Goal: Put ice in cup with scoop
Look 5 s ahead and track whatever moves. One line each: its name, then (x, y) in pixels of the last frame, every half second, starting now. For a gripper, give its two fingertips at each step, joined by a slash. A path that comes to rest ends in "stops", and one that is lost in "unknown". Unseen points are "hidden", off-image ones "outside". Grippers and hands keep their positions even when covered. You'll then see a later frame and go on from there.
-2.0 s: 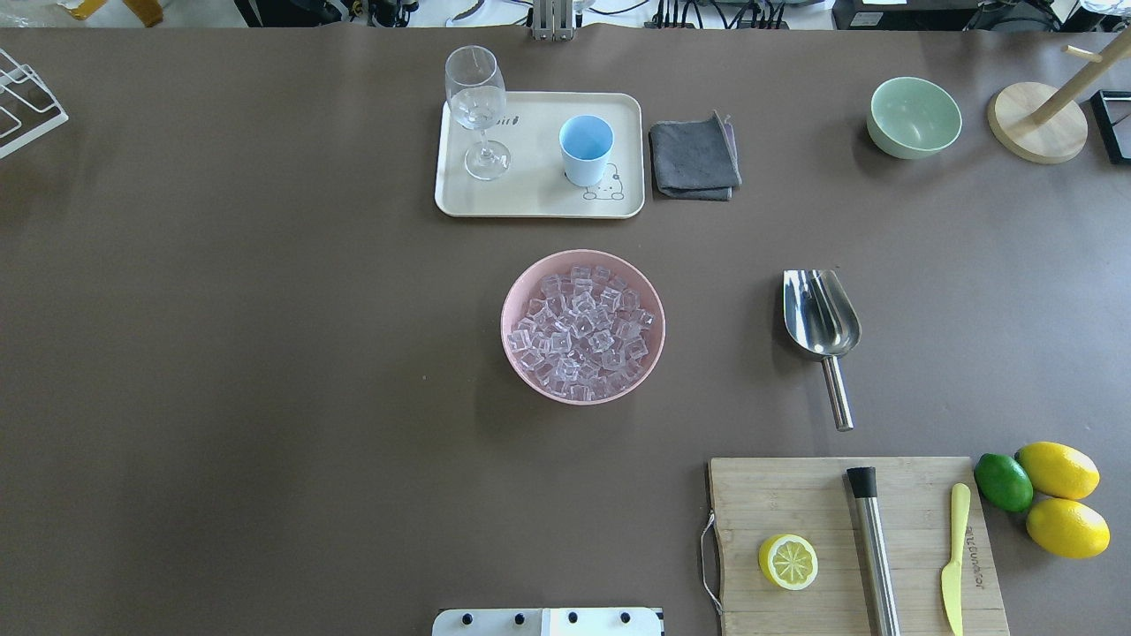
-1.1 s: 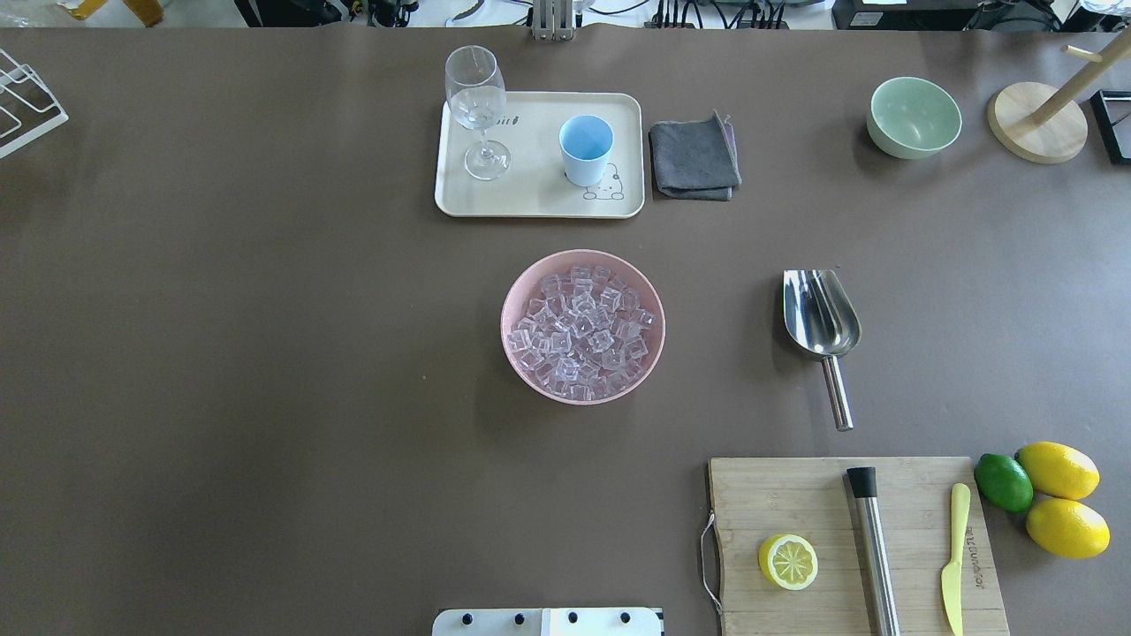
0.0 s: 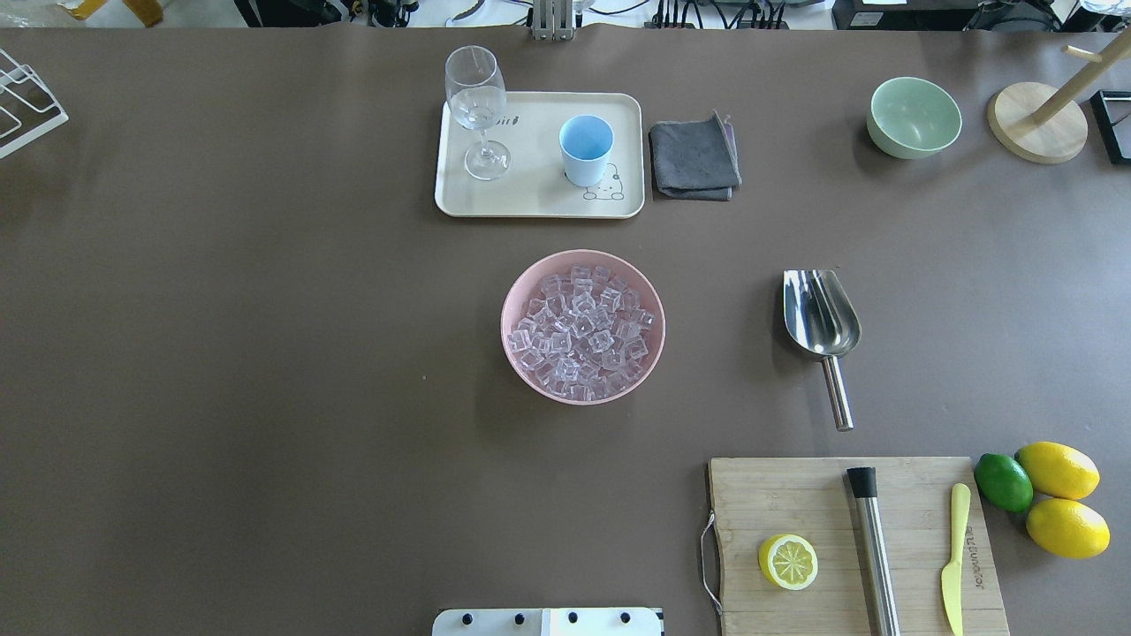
robot's left gripper: outside (95, 260)/(108, 311) (264, 276)/(271, 340) (342, 320)/(344, 386) (378, 326)/(372, 392) (406, 320)/(400, 387) (436, 337)/(438, 402) (455, 333)/(461, 395) (459, 321)/(468, 383) (468, 314)/(476, 376) (469, 307)/(478, 369)
robot's right gripper: outside outside (992, 299)/(1065, 290) (876, 349)/(949, 344) (823, 386)/(891, 383) (806, 412)/(873, 408) (804, 418)/(871, 414) (803, 419)/(870, 415) (803, 420)/(869, 416) (813, 422)/(852, 420) (824, 422)/(839, 421)

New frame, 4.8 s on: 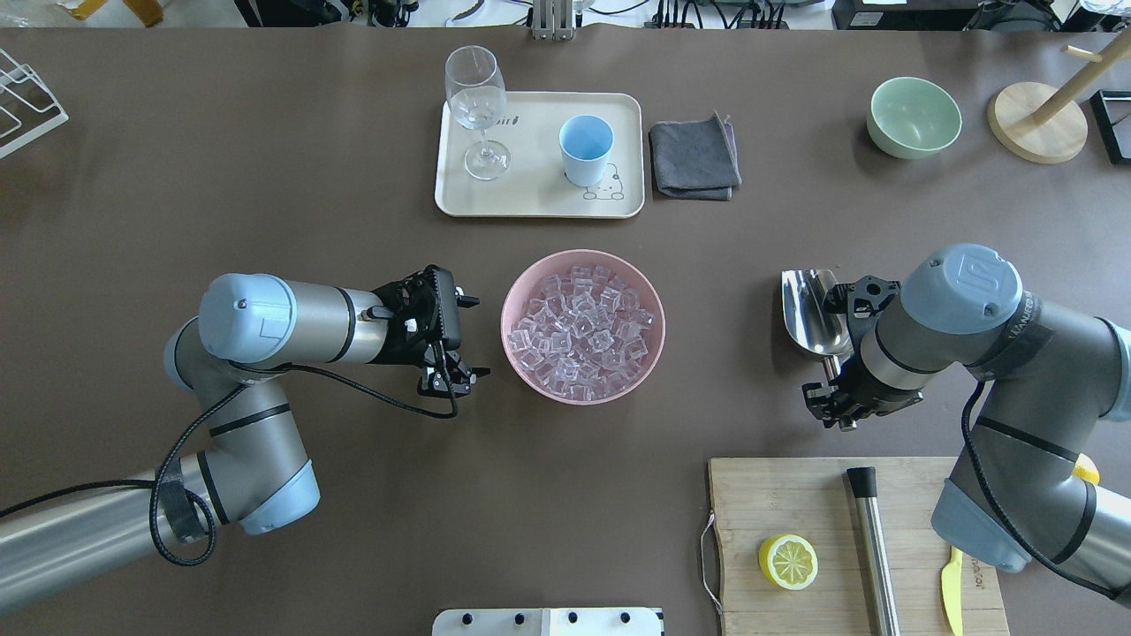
metal ice scoop: (822, 330) (822, 330) (819, 321) (840, 285) (824, 281) (797, 285) (765, 295) (703, 341) hidden hidden hidden
robot's right gripper: (824, 422)/(839, 421) (824, 422)/(839, 421) (821, 417)/(836, 416) (849, 388)/(865, 385) (897, 354)/(912, 346) (896, 370)/(909, 359) (846, 383)/(860, 371) (789, 431)/(805, 418) (751, 447)/(768, 433) (734, 445)/(750, 431) (730, 440)/(746, 425)

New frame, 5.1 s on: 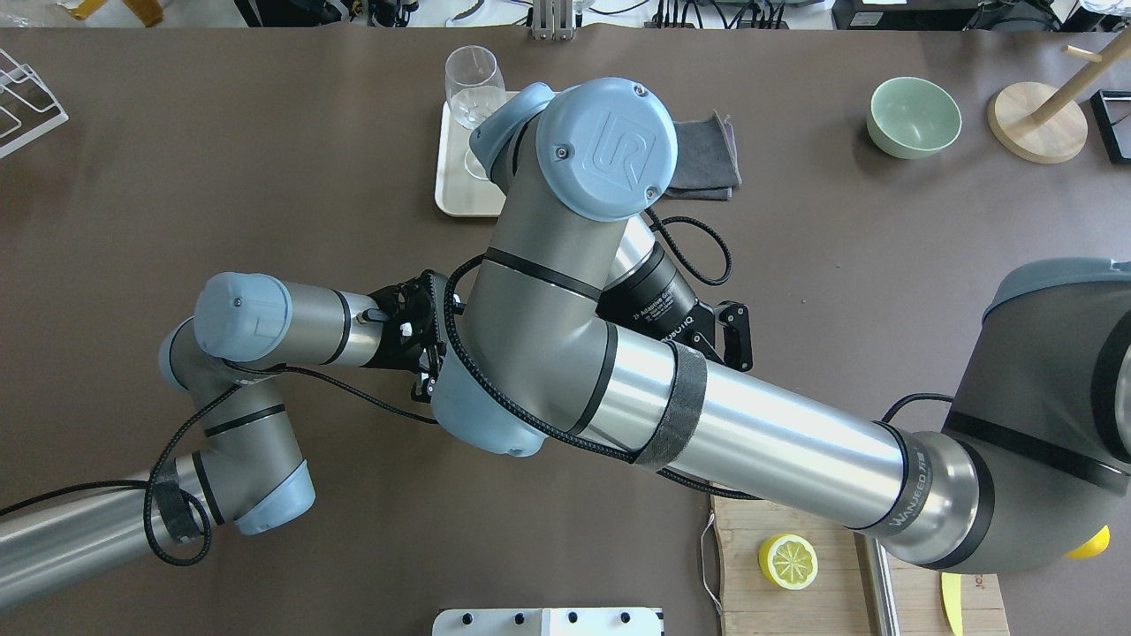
clear ice cube: hidden hidden hidden hidden hidden (557, 293) (553, 285) (550, 281) (548, 278) (538, 269) (508, 241)
robot's right gripper: (730, 439)/(746, 425) (715, 427)/(730, 413) (700, 417)/(714, 404) (688, 413)/(701, 400) (698, 419)/(709, 406) (709, 417)/(719, 404) (707, 405)/(716, 391) stops

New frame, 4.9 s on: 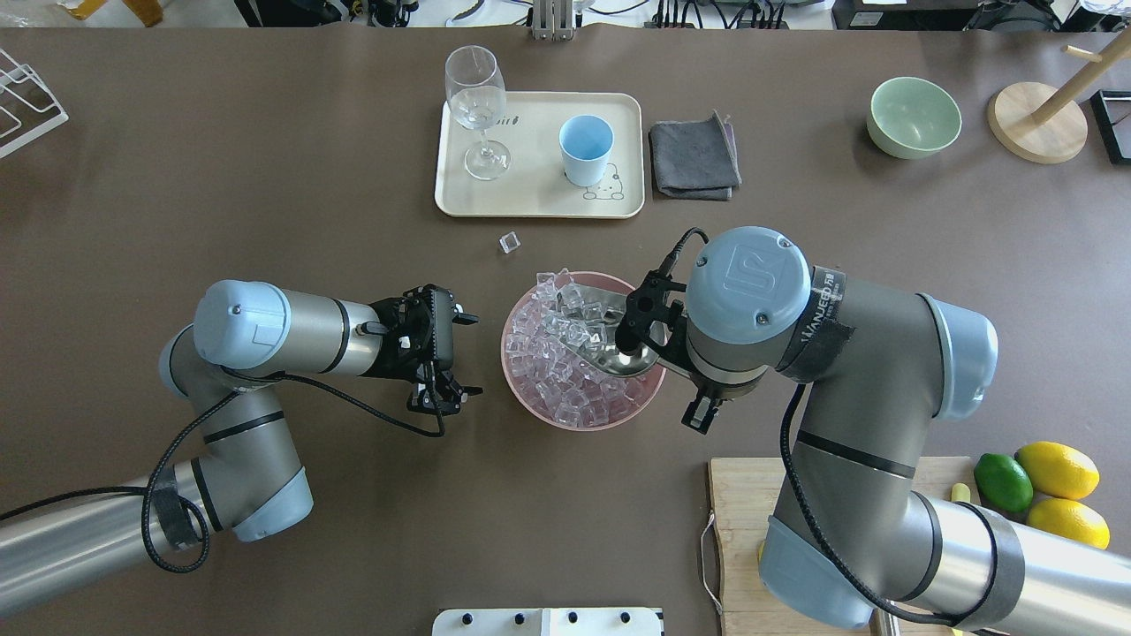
metal ice scoop: (617, 337) (617, 336) (618, 335) (619, 333) (631, 311) (642, 290) (659, 270) (672, 241) (648, 193) (600, 162) (592, 158)
robot's left gripper: (467, 327)/(470, 391) (468, 328)/(471, 392) (469, 330)/(472, 393) (467, 331)/(468, 395) (467, 333)/(468, 397) (467, 334)/(468, 397) (464, 331)/(464, 395) (430, 314)/(421, 377) (360, 291)/(338, 353) (275, 288)/(254, 352) (168, 274)/(142, 339)
robot's right gripper: (710, 400)/(717, 386) (719, 411)/(726, 396) (716, 412)/(723, 397) (704, 409)/(711, 395) (695, 405)/(704, 391) (707, 391)/(718, 378) (715, 373)/(729, 363) (715, 345)/(730, 339) (667, 286)/(683, 284) (609, 247)/(626, 247) (593, 237)/(611, 238)

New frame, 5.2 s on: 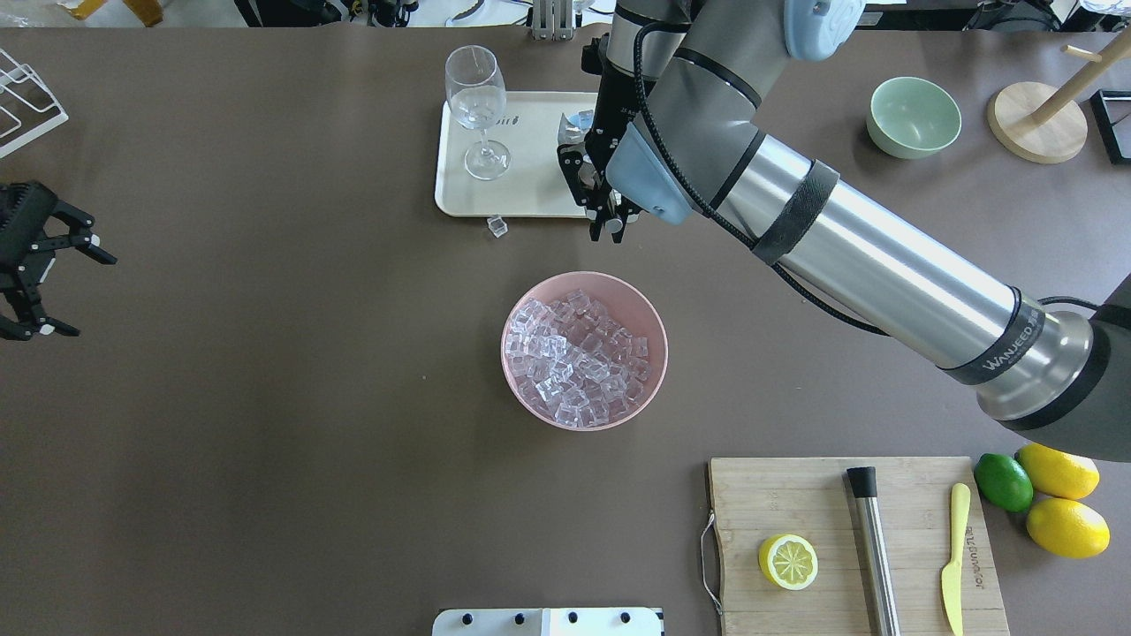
metal ice scoop: (592, 159) (599, 172) (598, 177) (604, 184) (647, 209) (709, 248) (766, 287) (810, 312) (815, 322) (814, 332) (813, 334)
robot's left gripper: (111, 269)/(77, 332) outside outside outside outside outside outside outside outside outside outside
robot's right gripper: (594, 240)/(611, 241) (597, 249)/(614, 251) (590, 252)/(607, 255) (595, 258)/(612, 261) (640, 285)/(657, 287) (733, 354)/(750, 354) (798, 397)/(815, 395) (817, 407)/(833, 406) (816, 421)/(831, 421) stops

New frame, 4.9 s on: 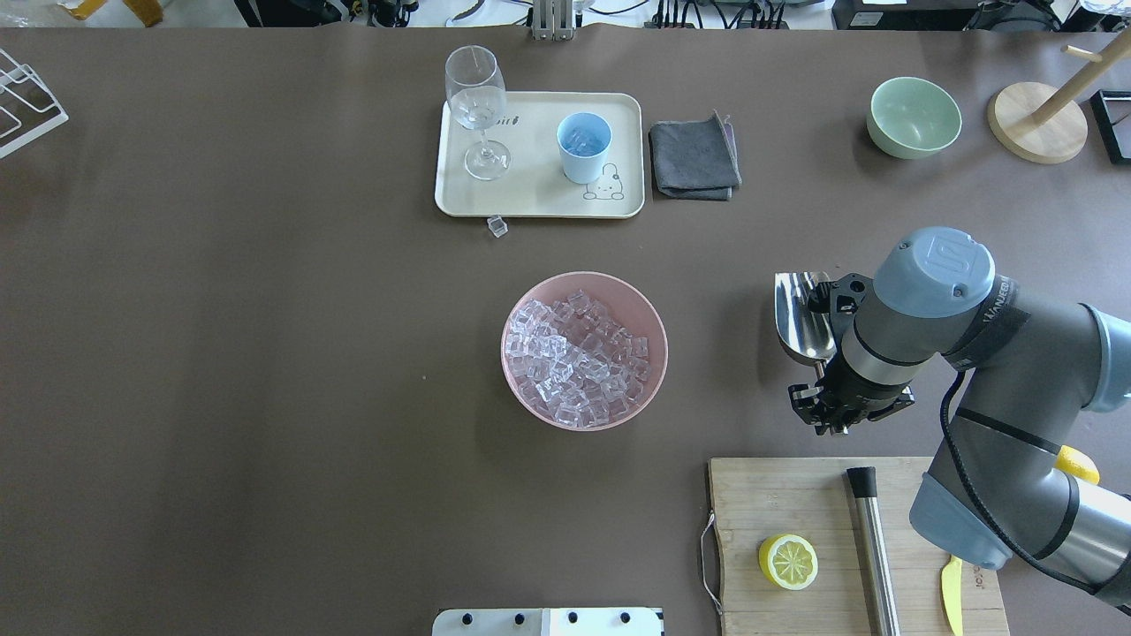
robot's right gripper: (816, 430)/(832, 429) (813, 428)/(829, 427) (804, 424)/(820, 423) (784, 422)/(841, 418) (780, 422)/(847, 417) (787, 404)/(855, 401) (831, 355)/(900, 353) (969, 336)/(1043, 329) outside outside outside

